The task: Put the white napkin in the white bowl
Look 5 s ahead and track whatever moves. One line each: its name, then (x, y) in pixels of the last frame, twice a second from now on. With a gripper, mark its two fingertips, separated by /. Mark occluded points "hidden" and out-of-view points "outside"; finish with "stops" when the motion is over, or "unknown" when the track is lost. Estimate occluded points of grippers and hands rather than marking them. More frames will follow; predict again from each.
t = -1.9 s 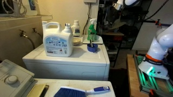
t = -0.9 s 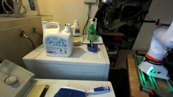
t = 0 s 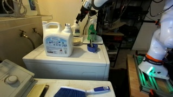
gripper: (81, 21)/(77, 23) (74, 21)/(68, 22) (72, 31)/(66, 32) (71, 31)/(64, 32) (70, 33)/(63, 34) (70, 37)/(63, 38) (69, 40)/(64, 40) (67, 40)/(66, 40) (67, 36)/(65, 37) (67, 36)/(64, 36) (67, 35)/(61, 36)

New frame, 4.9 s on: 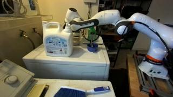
white napkin: hidden hidden hidden hidden hidden (62, 23) (62, 10) (69, 11) (74, 17) (77, 30) (78, 38)
gripper: (67, 35)/(61, 36) (68, 37)/(62, 38) (67, 39)/(63, 40) (67, 39)/(66, 40) (65, 34)/(64, 34) (61, 16)/(60, 16) (61, 1)/(61, 1) outside (72, 9)/(72, 9) (77, 25)/(76, 25) (78, 41)/(77, 41)

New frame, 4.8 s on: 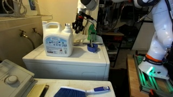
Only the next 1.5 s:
white napkin: (78, 38) (78, 39) (77, 40) (76, 41)
gripper: (77, 34)/(77, 34) (78, 47)/(77, 47) (76, 43)/(75, 43) (75, 38)/(74, 37)

